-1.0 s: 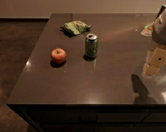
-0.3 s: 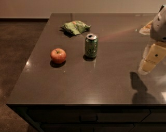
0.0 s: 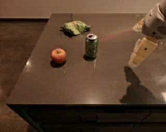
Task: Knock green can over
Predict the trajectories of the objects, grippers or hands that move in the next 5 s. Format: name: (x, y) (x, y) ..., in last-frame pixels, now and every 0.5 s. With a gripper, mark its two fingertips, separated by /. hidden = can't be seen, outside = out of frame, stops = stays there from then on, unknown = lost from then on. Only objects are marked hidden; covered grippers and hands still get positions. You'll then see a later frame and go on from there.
green soda can: (92, 46) (92, 46) (92, 46) (92, 46) (92, 46) (91, 46) (91, 45) (94, 43) (102, 39) (108, 40) (109, 43)
robot gripper: (131, 65)/(134, 29) (112, 57)/(120, 24) (98, 53)/(109, 24) (91, 55)/(103, 28) (88, 55)/(99, 30) (86, 53)/(94, 36) (86, 49)/(91, 40) (89, 47)/(94, 37) (97, 43)/(101, 34) (104, 44)/(106, 34) (104, 46)/(106, 37)

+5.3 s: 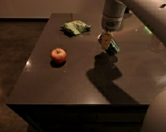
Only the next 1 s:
green soda can: (109, 44) (105, 46) (98, 48)
robot gripper: (105, 48)/(106, 38) (103, 52)/(104, 39) (101, 57)/(103, 36)

